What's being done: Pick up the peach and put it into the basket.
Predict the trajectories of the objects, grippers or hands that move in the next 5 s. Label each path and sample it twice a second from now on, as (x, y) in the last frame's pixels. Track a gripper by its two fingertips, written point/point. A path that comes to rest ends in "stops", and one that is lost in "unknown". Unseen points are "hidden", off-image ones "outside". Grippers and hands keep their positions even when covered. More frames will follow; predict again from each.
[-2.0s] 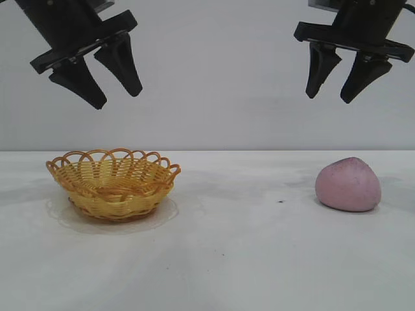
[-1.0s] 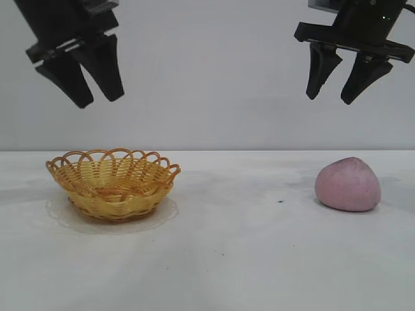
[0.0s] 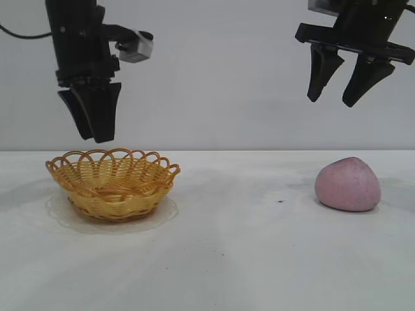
yellow wicker basket: (113, 185) (122, 171) (138, 145) (168, 101) (200, 138) (204, 167) (195, 188) stops
robot's left gripper: (97, 142)/(107, 145) (96, 176)/(105, 180) (97, 166)/(98, 166) (120, 96)/(120, 96) (144, 151)/(144, 151) (151, 179)/(151, 179) (131, 193)/(156, 178) (108, 142)/(142, 126) outside outside outside

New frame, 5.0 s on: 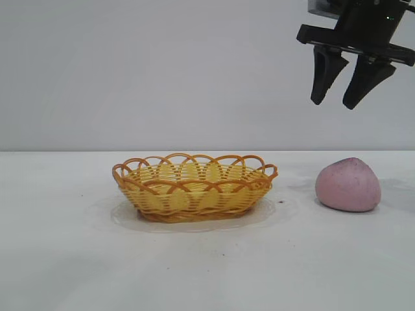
pink peach: (348, 185) (348, 185) (348, 185) (348, 185) (348, 185) (348, 185) (344, 175) (327, 134) (229, 108) (202, 163) (200, 175)
robot's right gripper: (315, 107)/(338, 111) (316, 107)/(338, 111) (316, 108)/(338, 112) (318, 111)/(340, 115) (333, 121)/(354, 125) (331, 131)/(352, 134) (349, 181)/(360, 181) (329, 131)/(329, 131) (235, 90)/(235, 90) (201, 151)/(205, 151) (180, 147)/(211, 151)

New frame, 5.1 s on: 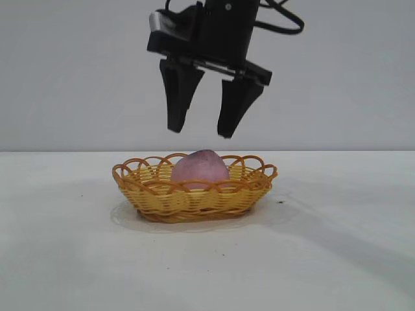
robot's right gripper: (181, 138)/(211, 143) (256, 108)/(281, 107) (367, 105)/(396, 104) (389, 63)/outside outside outside stops

